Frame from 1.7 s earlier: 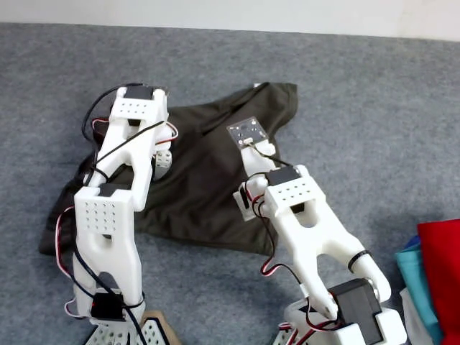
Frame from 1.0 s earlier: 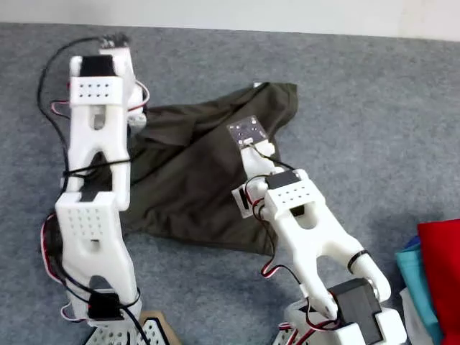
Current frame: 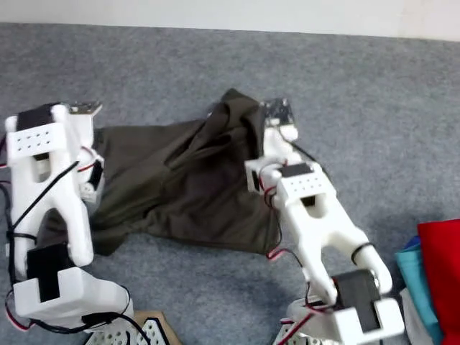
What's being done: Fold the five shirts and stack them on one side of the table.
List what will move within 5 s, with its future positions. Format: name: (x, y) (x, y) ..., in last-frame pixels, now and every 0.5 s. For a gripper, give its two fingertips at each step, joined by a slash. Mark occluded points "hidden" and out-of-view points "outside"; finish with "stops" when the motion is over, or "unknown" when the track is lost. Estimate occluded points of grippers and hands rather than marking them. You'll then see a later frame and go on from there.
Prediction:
left gripper: (78, 214)/(83, 215) (76, 222)/(81, 223) (73, 230)/(78, 230) (73, 233)/(78, 234) (73, 232)/(78, 233) (71, 229)/(76, 229) (68, 223)/(73, 224) stops
right gripper: (260, 184)/(273, 182) (240, 159)/(255, 157) (219, 135)/(236, 132) (213, 135)/(221, 133) (220, 121)/(225, 120) (228, 112)/(237, 110) (234, 110)/(251, 108) (211, 127)/(229, 124) (216, 121)/(230, 118) (221, 114)/(230, 113) (229, 115)/(234, 114)

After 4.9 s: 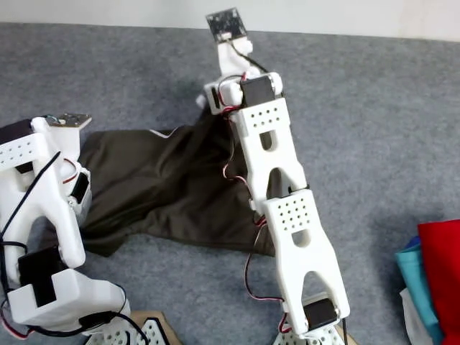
dark olive printed T-shirt: (165, 180) (163, 186) (161, 192) (161, 198) (165, 202) (165, 207) (165, 207) (165, 207) (166, 207) stops
left gripper: (70, 229)/(75, 229) (60, 215)/(65, 216) (51, 202)/(56, 203) (43, 223)/(48, 224) (32, 240)/(43, 241) (26, 237)/(61, 235) (57, 201)/(77, 197) (77, 198)/(90, 195) (93, 204)/(104, 203) (106, 209)/(114, 210) (106, 209)/(114, 210)
right gripper: (225, 109)/(231, 108) (243, 140)/(248, 139) (260, 171)/(266, 170) (262, 223)/(268, 221) (261, 245)/(268, 243) (256, 242)/(269, 235) (247, 216)/(264, 209) (263, 202)/(280, 196) (285, 191)/(301, 187) (303, 181)/(317, 180) (302, 177)/(312, 176)

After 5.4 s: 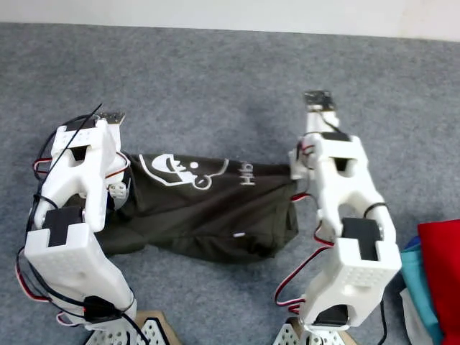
left gripper: (106, 209)/(114, 210) (106, 209)/(114, 210) (106, 209)/(114, 210) (106, 209)/(114, 210) (106, 209)/(114, 210) (106, 209)/(114, 210) (94, 208)/(104, 209) (74, 224)/(92, 220) (58, 246)/(88, 237) (64, 241)/(91, 233) (71, 235)/(86, 231)
right gripper: (302, 174)/(308, 173) (307, 171)/(318, 170) (282, 223)/(298, 218) (267, 257)/(282, 246) (271, 250)/(280, 243) (290, 217)/(295, 212) (290, 214)/(294, 211) (286, 219)/(291, 215) (284, 221)/(288, 218) (281, 223)/(285, 219) (280, 225)/(284, 221)

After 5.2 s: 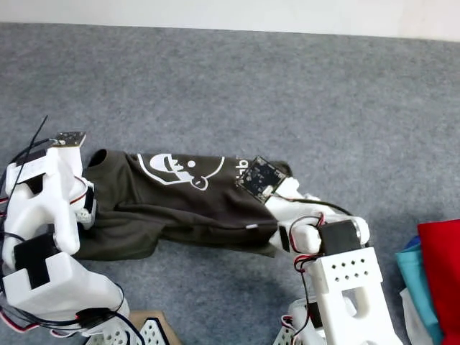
left gripper: (74, 231)/(81, 231) (67, 203)/(73, 203) (67, 185)/(73, 185) (63, 201)/(69, 202) (58, 202)/(68, 201) (53, 197)/(68, 194) (49, 196)/(72, 192) (45, 196)/(77, 191) (53, 198)/(79, 195) (62, 197)/(73, 196) (66, 180)/(72, 180)
right gripper: (280, 226)/(284, 222) (278, 223)/(282, 219) (276, 208)/(280, 204) (275, 203)/(280, 199) (275, 204)/(280, 201) (275, 207)/(280, 204) stops

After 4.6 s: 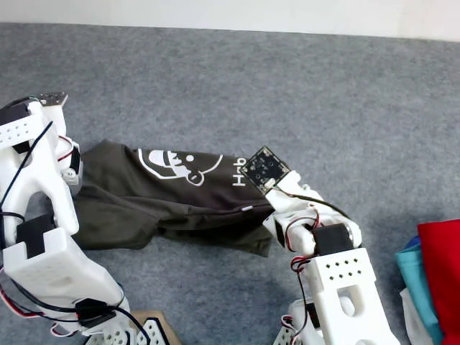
dark olive printed T-shirt: (163, 198) (161, 195) (155, 179) (166, 156) (172, 157) stops
left gripper: (64, 196)/(71, 196) (63, 169)/(69, 169) (52, 115)/(57, 113) (53, 82)/(59, 78) (60, 90)/(71, 83) (80, 104)/(98, 92) (120, 131)/(147, 124) (132, 139)/(160, 134) (136, 136)/(157, 133) (139, 134)/(146, 133) (129, 121)/(135, 121)
right gripper: (275, 210)/(280, 206) (274, 202)/(278, 199) (270, 155)/(274, 152) (283, 90)/(289, 87) (283, 89)/(292, 85) (283, 88)/(299, 83) (297, 94)/(320, 89) (305, 101)/(328, 95) (305, 103)/(328, 98) (305, 103)/(328, 98) (304, 111)/(326, 103)

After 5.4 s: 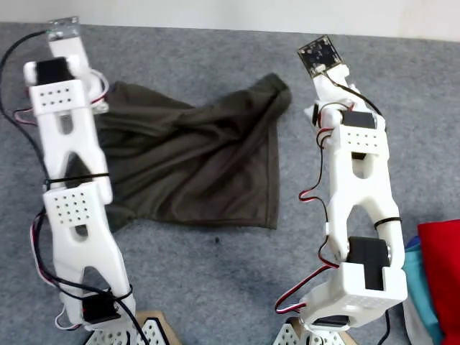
dark olive printed T-shirt: (170, 159) (169, 161) (167, 166) (166, 170) stops
left gripper: (88, 121)/(94, 121) (83, 148)/(89, 148) (58, 185)/(63, 185) (42, 211)/(47, 211) (42, 227)/(47, 227) (42, 232)/(47, 232) (49, 237)/(55, 237) stops
right gripper: (304, 111)/(326, 103) (303, 118)/(325, 110) (301, 122)/(324, 115) (298, 126)/(320, 118) (296, 128)/(319, 121) (288, 127)/(310, 122) (235, 129)/(258, 126) (203, 133)/(224, 129) (193, 137)/(207, 132) (207, 130)/(213, 128) (212, 120)/(218, 118)

